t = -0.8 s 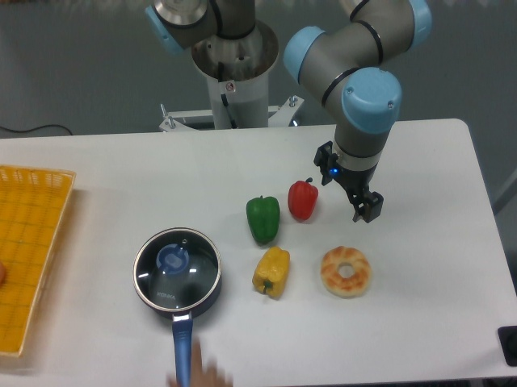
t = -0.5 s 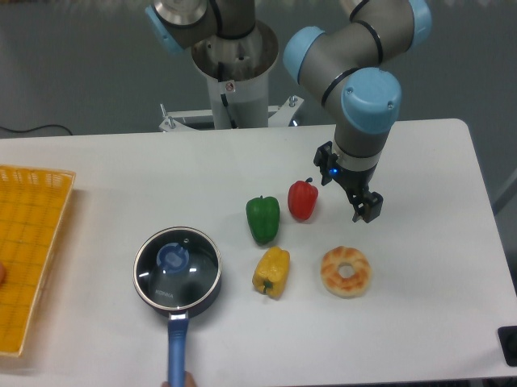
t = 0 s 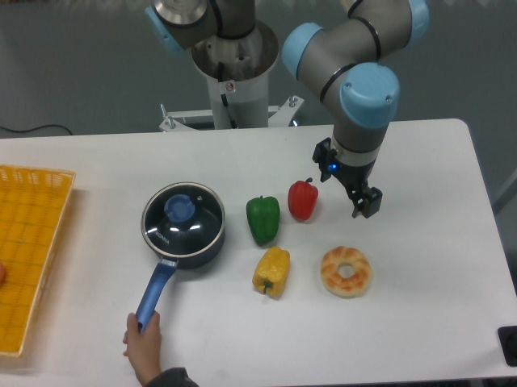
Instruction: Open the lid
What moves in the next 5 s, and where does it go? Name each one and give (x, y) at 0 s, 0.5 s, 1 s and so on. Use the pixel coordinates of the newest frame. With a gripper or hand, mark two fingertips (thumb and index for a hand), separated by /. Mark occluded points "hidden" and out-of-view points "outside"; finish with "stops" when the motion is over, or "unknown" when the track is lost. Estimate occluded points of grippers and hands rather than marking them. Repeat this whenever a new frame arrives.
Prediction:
human hand: (132, 316)/(155, 313) (140, 368)/(158, 364) outside outside outside outside outside outside outside outside outside
gripper: (355, 216)/(326, 183) (363, 201)/(332, 170) (353, 190)/(320, 161) (321, 174)/(288, 148) (265, 183)/(235, 155) (220, 194)/(196, 165) (203, 207)/(182, 176) (201, 215)/(180, 184) (202, 221)/(180, 190) (196, 226)/(176, 195) (196, 228)/(176, 198)

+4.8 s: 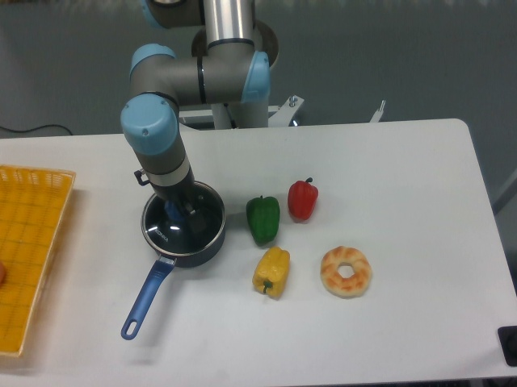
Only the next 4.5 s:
glass lid with blue knob: (183, 219) (184, 219) (185, 220) (185, 218) (185, 216) (188, 217) (200, 220) (211, 222) (225, 219) (239, 214)
gripper: (196, 226)/(176, 195) (192, 229)/(174, 200) (191, 227)/(175, 202) (191, 226)/(177, 203) (191, 225)/(178, 204) (194, 226)/(180, 205) (206, 227)/(193, 209) (215, 227)/(203, 212) (231, 226)/(218, 211) (249, 219)/(235, 206)

